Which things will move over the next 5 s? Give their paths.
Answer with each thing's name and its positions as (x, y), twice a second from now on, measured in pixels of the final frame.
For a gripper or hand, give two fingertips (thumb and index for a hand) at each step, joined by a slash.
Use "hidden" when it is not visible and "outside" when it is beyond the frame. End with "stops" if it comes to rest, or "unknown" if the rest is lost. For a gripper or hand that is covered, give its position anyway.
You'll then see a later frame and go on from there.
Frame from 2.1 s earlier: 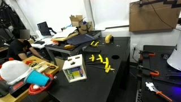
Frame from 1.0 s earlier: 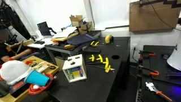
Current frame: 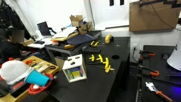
hand on the right: (25, 52)/(27, 52) (40, 57)/(42, 58) (41, 56)/(43, 58) (34, 51)/(36, 52) (36, 50)/(38, 51) (37, 50)/(39, 51) stops
gripper: (121, 5)/(112, 6) (108, 17)/(98, 18) (96, 29)/(87, 31) (92, 35)/(84, 37) (93, 37)/(85, 40) (98, 42)/(91, 46) (98, 42)/(91, 46) (96, 46)/(90, 49) (100, 50)/(93, 54) (99, 52)/(92, 55) (99, 53)/(92, 56)

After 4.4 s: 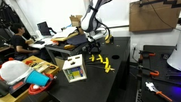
hand on the right: (38, 50)/(40, 51) (38, 50)/(40, 51) (38, 50)/(40, 51) (38, 50)/(40, 51) (38, 50)/(40, 51) (38, 50)/(40, 51) (38, 50)/(40, 51) (36, 48)/(38, 49) (35, 45)/(37, 45) (33, 42)/(35, 42) (31, 44)/(33, 45)
gripper: (99, 52)/(92, 55) (99, 53)/(92, 56) (98, 53)/(91, 56) (97, 55)/(90, 58) (98, 53)/(91, 57) (99, 51)/(94, 55) (99, 52)/(92, 56) (99, 55)/(91, 58) (96, 57)/(89, 59) (96, 59)/(89, 60) (95, 58)/(91, 59)

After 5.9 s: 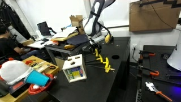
large yellow T-handle hex key: (94, 53) (94, 46) (94, 39) (91, 36) (89, 33) (87, 33) (84, 33) (82, 33) (81, 35) (82, 37) (83, 39)
hand on the right: (27, 50)/(29, 51) outside outside (14, 46)/(16, 47) (15, 44)/(17, 44) (28, 37)/(30, 36) (45, 35)/(47, 35) (50, 37)/(52, 37) (38, 40)/(40, 40) (37, 42)/(39, 42) (37, 44)/(39, 44)
gripper: (99, 53)/(96, 55) (99, 44)/(97, 46) (100, 38)/(98, 41) (97, 35)/(95, 38) (94, 30)/(92, 33) (92, 30)/(91, 34) (88, 30)/(88, 34) (84, 29)/(84, 33) (84, 30)/(84, 34) (83, 34)/(84, 38) (83, 34)/(84, 38)

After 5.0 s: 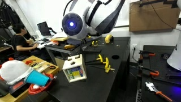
large yellow T-handle hex key: (83, 39) (82, 43) hidden hidden (83, 54) stops
wooden shape sorter box: (75, 68) (76, 68) (77, 67) (79, 66) stops
hand on the right: (37, 44)/(39, 44) (37, 44)/(39, 44) (34, 42)/(36, 42) (32, 41)/(33, 40) (29, 43)/(31, 44) (28, 45)/(30, 46) (29, 45)/(31, 45) (34, 44)/(36, 44) (39, 43)/(41, 43) (41, 42)/(44, 42) (41, 41)/(43, 41)
gripper: (83, 34)/(84, 38) (83, 37)/(84, 41) (83, 46)/(85, 49) (80, 46)/(84, 53) (81, 36)/(86, 46) (88, 24)/(92, 33) (95, 18)/(93, 25) (100, 23)/(95, 27) (99, 32)/(92, 34) (96, 35)/(88, 36) (97, 34)/(89, 34)

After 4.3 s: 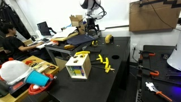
hand on the right: (42, 43)/(44, 43) (41, 42)/(43, 41) (40, 41)/(42, 40) (42, 40)/(45, 40) (43, 41)/(45, 40) (43, 41)/(45, 41) (43, 40)/(45, 40) (43, 40)/(45, 40) (42, 41)/(45, 41) (40, 42)/(42, 42) (35, 43)/(37, 42)
hand on the left: outside outside (37, 40)/(39, 39) (39, 40)/(41, 39) (38, 39)/(40, 39) (28, 39)/(30, 38) (31, 39)/(33, 38) (37, 40)/(39, 40) (37, 41)/(39, 40) (37, 41)/(39, 41) outside
gripper: (97, 35)/(89, 36) (97, 33)/(89, 34) (99, 35)/(92, 35) (102, 35)/(95, 36) (104, 37)/(96, 38) (104, 38)/(97, 39) (103, 38)/(95, 39) (102, 39)/(95, 40) (102, 40)/(94, 41) (102, 40)/(95, 41) (102, 41)/(95, 42)

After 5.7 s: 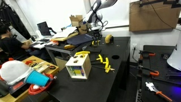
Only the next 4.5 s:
hand on the right: (28, 43)/(30, 43) (27, 43)/(28, 42) (25, 43)/(27, 42) (24, 43)/(26, 42) (24, 43)/(26, 42) (25, 44)/(27, 43) (24, 44)/(26, 43) (26, 43)/(28, 43) (29, 43)/(31, 43) (26, 43)/(28, 42)
hand on the left: outside outside outside (14, 41)/(16, 40) (15, 39)/(17, 38) (14, 39)/(16, 38) (16, 42)/(18, 42) (19, 44)/(20, 44) (18, 44)/(20, 44) (17, 45)/(18, 44)

